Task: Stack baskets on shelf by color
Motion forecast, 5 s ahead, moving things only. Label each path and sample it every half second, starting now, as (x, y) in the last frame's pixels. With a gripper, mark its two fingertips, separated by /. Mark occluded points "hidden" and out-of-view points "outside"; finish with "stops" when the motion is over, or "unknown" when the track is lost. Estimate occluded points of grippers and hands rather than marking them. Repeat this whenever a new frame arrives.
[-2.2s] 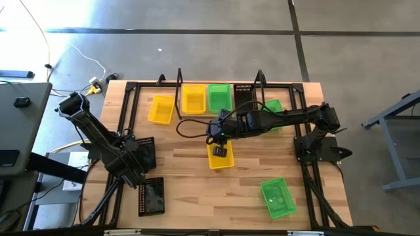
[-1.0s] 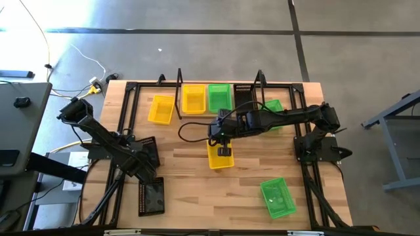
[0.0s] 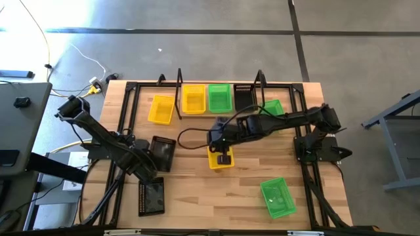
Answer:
black basket: (161, 154) (173, 151) (179, 147) (180, 144) (180, 140) (183, 138) (186, 138) (188, 137) (191, 136) (201, 138) (212, 133)
robot's left gripper: (149, 158)/(150, 158) (160, 153)/(161, 153) (166, 150)/(166, 150) (168, 149)/(168, 149) (169, 146)/(169, 146) (171, 145)/(172, 145) (176, 145)/(176, 145) (179, 145)/(179, 145) (178, 145)/(180, 145) (177, 143)/(182, 146) (177, 135)/(181, 139)
robot's right gripper: (210, 146)/(210, 143) (207, 158)/(207, 155) (208, 167)/(207, 164) (204, 170)/(203, 165) (195, 167)/(193, 161) (190, 163)/(188, 157) (190, 157)/(189, 151) (192, 155)/(192, 150) (195, 152)/(195, 151) (205, 154)/(205, 154) (215, 148)/(215, 148)

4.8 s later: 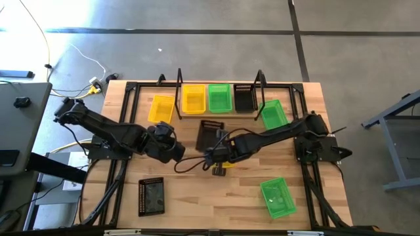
black basket: (209, 137) (215, 127) (218, 108) (227, 89) (237, 86) (243, 90) (245, 94) stops
robot's left gripper: (176, 138)/(181, 142) (177, 133)/(181, 136) (178, 132)/(182, 136) (178, 133)/(182, 137) (178, 129)/(182, 133) (178, 124)/(183, 128) stops
robot's right gripper: (212, 152)/(212, 152) (218, 143)/(218, 143) (220, 127)/(220, 127) (232, 101)/(232, 101) (241, 101)/(241, 101) (249, 103)/(249, 103) (250, 105)/(250, 105) (248, 106)/(248, 106) (248, 106)/(248, 106) (249, 107)/(249, 103) (248, 104)/(248, 100)

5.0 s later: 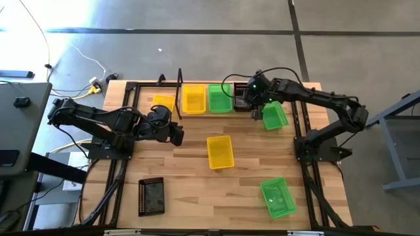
robot's right gripper: (248, 104)/(248, 100) (249, 106)/(249, 102) (246, 107)/(247, 103) (249, 121)/(250, 116) (253, 156)/(253, 152) (267, 184)/(267, 179) (281, 202)/(280, 196) (287, 210)/(285, 205) (285, 219)/(283, 213) (285, 218)/(284, 213) (283, 216)/(282, 215)

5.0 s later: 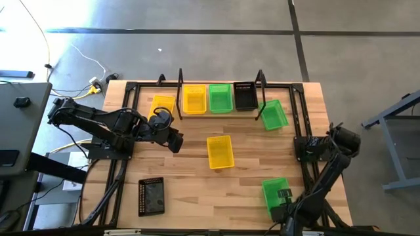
green basket: (277, 197) (270, 197) (251, 176) (236, 138) (227, 105) (224, 88) (222, 92) (221, 95) stops
robot's left gripper: (179, 131)/(183, 135) (179, 131)/(183, 135) (180, 131)/(183, 136) (178, 129)/(182, 133) (177, 118)/(181, 122) (175, 111)/(180, 113) (174, 109)/(179, 111) (174, 109)/(179, 111) (175, 111)/(179, 114) (175, 112)/(180, 114) (169, 115)/(174, 118)
robot's right gripper: (283, 216)/(282, 215) (272, 217)/(272, 217) (251, 192)/(251, 192) (235, 157)/(235, 157) (227, 117)/(227, 117) (225, 101)/(225, 101) (223, 107)/(223, 107) (224, 108)/(224, 108) (224, 108)/(224, 108) (222, 110)/(222, 106) (223, 108)/(223, 104)

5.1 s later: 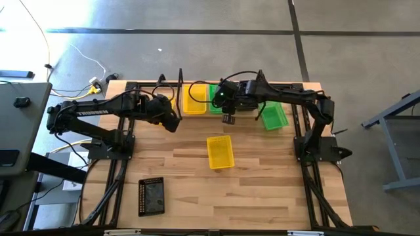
yellow basket: (161, 109) (161, 109) (161, 109) (161, 109) (161, 109) (161, 109) (161, 109) (161, 109) (158, 104) (155, 96) (152, 87)
robot's left gripper: (167, 117)/(172, 120) (160, 123)/(163, 128) (155, 123)/(156, 129) (160, 124)/(161, 130) (164, 122)/(164, 128) (162, 120)/(161, 125) (161, 119)/(159, 124) (160, 122)/(160, 124) (159, 124)/(159, 124) (154, 118)/(154, 118) (156, 104)/(156, 104)

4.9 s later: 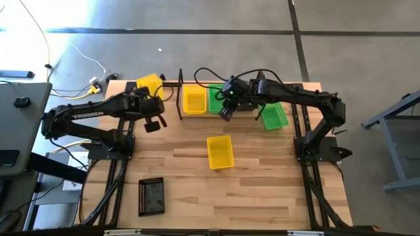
yellow basket: (152, 90) (153, 73) (167, 67) (186, 75) (194, 85) (194, 88) (194, 91) (194, 92) (194, 94) stops
robot's left gripper: (155, 107)/(155, 107) (159, 91)/(159, 91) (172, 87)/(172, 87) (187, 96)/(187, 96) (193, 103)/(193, 103) (194, 105)/(194, 105) (193, 107)/(193, 107) (195, 107)/(195, 107) (195, 109)/(195, 109) (194, 106)/(194, 107) (193, 104)/(193, 108)
robot's right gripper: (223, 104)/(225, 101) (223, 109)/(226, 106) (227, 114)/(230, 112) (230, 115)/(234, 112) (232, 115)/(235, 112) (243, 110)/(247, 107) stops

